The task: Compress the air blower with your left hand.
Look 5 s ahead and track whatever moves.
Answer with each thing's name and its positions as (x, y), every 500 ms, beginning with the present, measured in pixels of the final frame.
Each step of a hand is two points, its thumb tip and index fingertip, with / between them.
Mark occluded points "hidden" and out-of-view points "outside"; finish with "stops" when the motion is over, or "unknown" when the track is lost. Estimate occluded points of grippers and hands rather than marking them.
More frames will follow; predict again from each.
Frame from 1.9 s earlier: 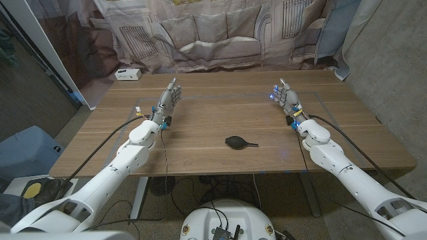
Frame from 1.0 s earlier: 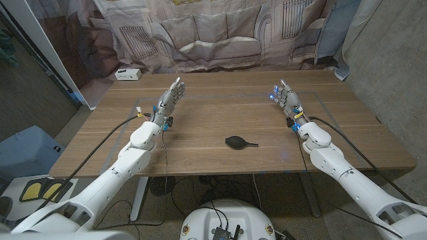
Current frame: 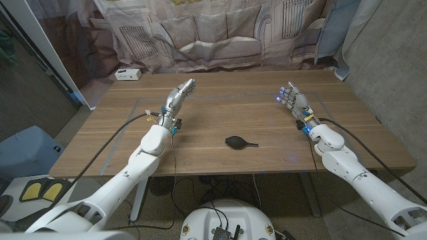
left robot hand: (191, 79)/(194, 81) (194, 80)/(193, 78) (199, 84)/(196, 79) (205, 88)/(199, 79) (210, 94)/(204, 82) (215, 101)/(208, 88) (216, 108)/(212, 94) (216, 113)/(213, 97) (218, 118)/(217, 100) (220, 123)/(222, 104) (223, 127)/(226, 106)

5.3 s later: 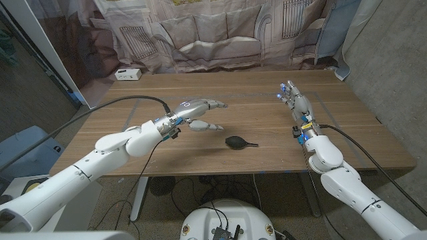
left robot hand: (223, 129)/(228, 106) (228, 133)/(234, 110) (231, 137)/(239, 115) (233, 141)/(242, 119) (233, 143)/(243, 121) (231, 143)/(241, 122) (229, 144)/(239, 123) (228, 146)/(239, 126) (228, 147)/(239, 129) (230, 148)/(240, 130) (230, 148)/(242, 131)
right robot hand: (289, 81)/(282, 85) (292, 80)/(285, 84) (296, 80)/(288, 84) (301, 80)/(292, 84) stops

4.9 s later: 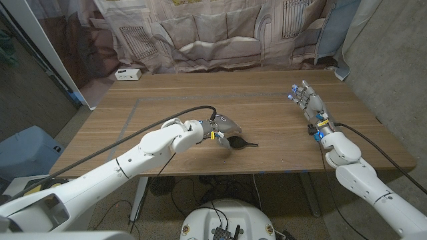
black rubber air blower: (239, 143) (239, 143) (239, 143) (239, 143) (239, 143) (239, 142) (239, 142) (239, 141) (239, 140) (238, 136) (236, 129)
left robot hand: (230, 148)/(242, 131) (231, 149)/(242, 133) (232, 151)/(242, 135) (232, 151)/(242, 136) (233, 151)/(243, 137) (234, 151)/(243, 137) (234, 150)/(244, 137) (234, 148)/(244, 136) (234, 145)/(244, 135) (233, 142)/(243, 132) (231, 135)/(241, 125)
right robot hand: (304, 81)/(294, 86) (303, 82)/(294, 87) (303, 82)/(294, 87) (304, 83)/(294, 88) (304, 84)/(294, 88) (304, 84)/(295, 89) (306, 85)/(296, 90) (308, 86)/(298, 91) stops

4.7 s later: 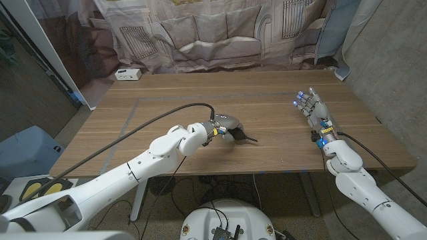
black rubber air blower: (238, 134) (235, 125) (233, 117) (232, 115) (233, 117) (234, 119) (234, 119) (234, 118) (235, 117) stops
left robot hand: (233, 140)/(243, 130) (230, 131)/(240, 122) (228, 123)/(238, 114) (228, 121)/(238, 111) (229, 120)/(237, 113) (230, 120)/(237, 115) (230, 120)/(238, 115) (230, 119)/(238, 114) (231, 119)/(239, 113) stops

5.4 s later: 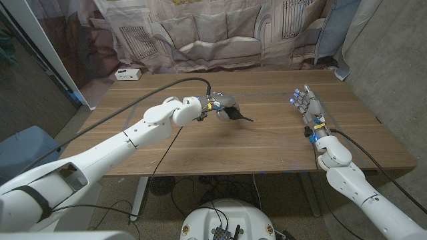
black rubber air blower: (234, 113) (234, 114) (234, 115) (234, 117) (234, 117) (234, 116) (234, 116) (234, 117) (234, 118) (234, 120) (234, 122)
left robot hand: (229, 119)/(239, 109) (229, 118)/(238, 110) (230, 117)/(238, 111) (230, 117)/(237, 113) (230, 118)/(237, 112) (230, 119)/(237, 112) (229, 120)/(238, 112) (229, 121)/(238, 112) (229, 122)/(238, 112) (229, 125)/(238, 115) (228, 128)/(238, 118)

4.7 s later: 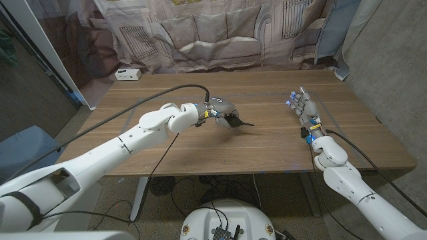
black rubber air blower: (234, 121) (234, 123) (232, 127) (232, 131) stops
left robot hand: (229, 127)/(238, 116) (228, 129)/(238, 119) (228, 133)/(237, 122) (228, 137)/(236, 125) (228, 138)/(236, 126) (228, 137)/(237, 125) (229, 138)/(239, 121) (231, 137)/(239, 115) (232, 129)/(237, 106) (233, 121)/(235, 97) (235, 111)/(232, 88)

